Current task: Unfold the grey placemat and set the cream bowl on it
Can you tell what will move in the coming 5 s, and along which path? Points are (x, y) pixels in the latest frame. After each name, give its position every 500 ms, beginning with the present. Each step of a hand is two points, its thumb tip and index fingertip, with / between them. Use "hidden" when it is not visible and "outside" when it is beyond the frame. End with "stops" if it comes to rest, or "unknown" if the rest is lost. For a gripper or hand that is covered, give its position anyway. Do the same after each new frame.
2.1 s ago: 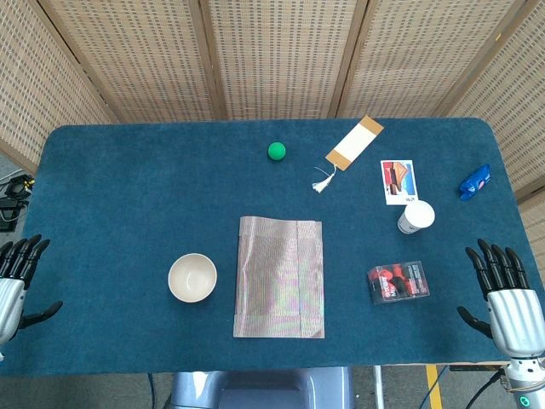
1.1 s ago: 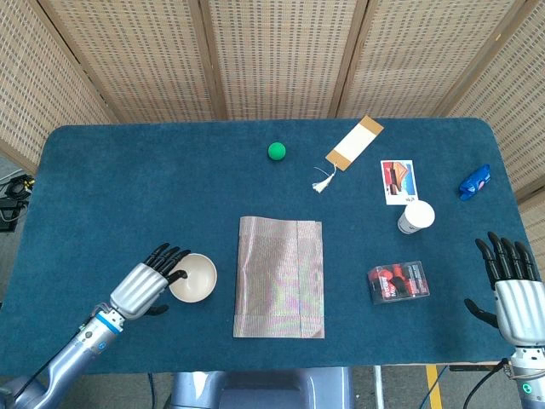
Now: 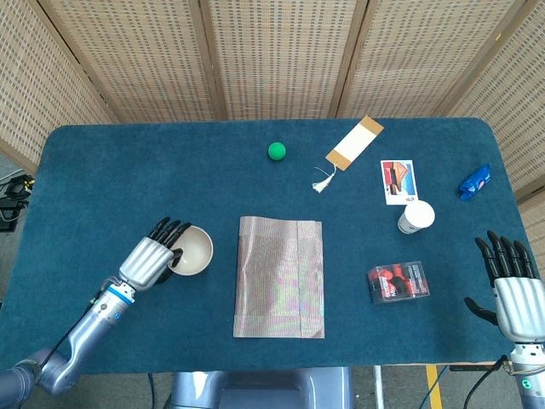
cream bowl: (189, 251) (148, 193) (142, 191) stops
left robot hand: (171, 272)/(175, 264) (139, 218)/(140, 210) (138, 217)/(138, 189) (150, 227)/(157, 172) (195, 257)/(213, 214) (263, 306)/(291, 293) (301, 324)/(318, 321) (319, 334)/(330, 333) (324, 338)/(334, 338) (324, 337)/(332, 337) (323, 336)/(328, 335)
right robot hand: (466, 299)/(476, 239) (463, 298)/(472, 238) (463, 297)/(472, 237) (464, 297)/(474, 236) (469, 294)/(481, 234) (477, 291)/(492, 231) (481, 290)/(497, 230) (485, 290)/(502, 229) stops

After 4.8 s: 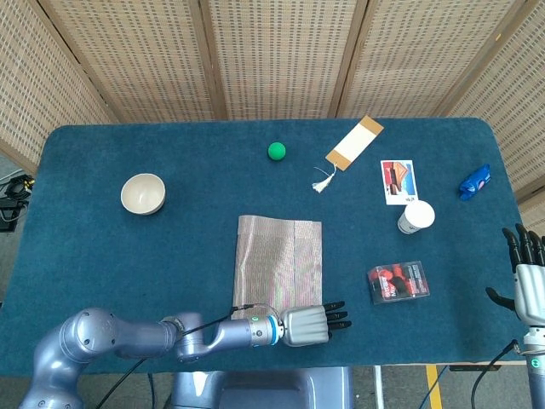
grey placemat: (278, 277) (277, 277) (277, 276) (277, 275) (273, 275) (247, 270) (232, 270) stops
left robot hand: (324, 337)/(330, 336) (323, 335)/(327, 334) (323, 331)/(327, 330) (314, 315)/(319, 312) (244, 277)/(250, 269) (166, 276)/(170, 265) (134, 290)/(141, 244) (108, 276)/(100, 213) (99, 266)/(86, 201) (100, 263)/(88, 199) (102, 263)/(90, 199)
right robot hand: (487, 289)/(504, 229) (487, 289)/(504, 229) (486, 289)/(503, 229) (483, 289)/(499, 229) (475, 291)/(489, 230) (467, 293)/(478, 233) (460, 295)/(466, 235) (417, 306)/(399, 252) (337, 322)/(305, 293) (286, 331)/(268, 324) (286, 336)/(268, 327)

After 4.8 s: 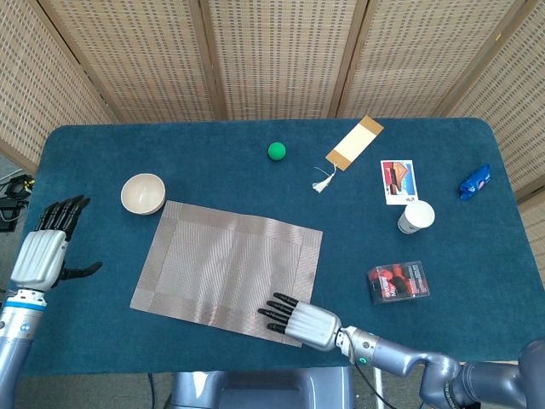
grey placemat: (229, 271) (229, 271) (228, 271) (226, 268) (224, 267) (224, 267) (224, 266) (228, 265) (243, 267) (258, 272) (264, 273)
left robot hand: (102, 263)/(89, 199) (103, 263)/(92, 199) (105, 262)/(94, 199) (106, 262)/(95, 199) (107, 262)/(97, 199) (108, 262)/(98, 199) (109, 262)/(99, 199) (109, 263)/(100, 199) (111, 264)/(103, 201) stops
right robot hand: (287, 335)/(268, 326) (285, 337)/(267, 329) (283, 335)/(260, 325) (283, 333)/(261, 324) (283, 331)/(266, 323) (284, 331)/(274, 324) (284, 330)/(276, 324) (296, 322)/(288, 315) (319, 314)/(312, 307) (337, 315)/(329, 309) (342, 317)/(335, 310)

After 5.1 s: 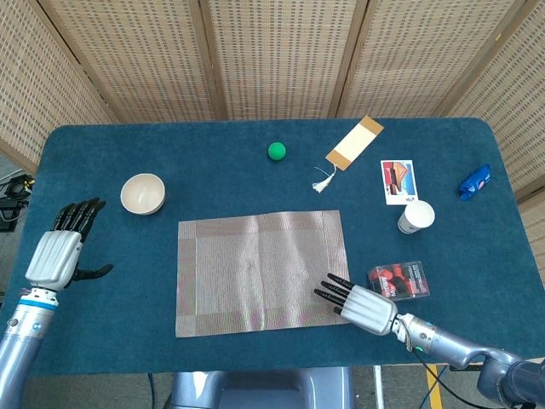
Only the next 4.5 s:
cream bowl: (143, 194) (143, 194) (143, 194) (143, 194) (144, 193) (154, 186) (223, 233) (256, 265) stops
left robot hand: (112, 266)/(106, 202) (112, 265)/(106, 202) (114, 238)/(114, 178) (129, 229)/(133, 196) (144, 218)/(145, 209) (154, 211)/(153, 203) (211, 255)/(213, 251) (239, 282)/(250, 273) (227, 280)/(269, 247) (152, 238)/(156, 178)
right robot hand: (342, 317)/(335, 310) (372, 301)/(339, 272) (429, 284)/(426, 228) (436, 288)/(442, 230) (434, 285)/(441, 228) (435, 285)/(442, 228) (437, 284)/(445, 227) (439, 284)/(449, 226) (437, 285)/(446, 228) (436, 286)/(444, 229)

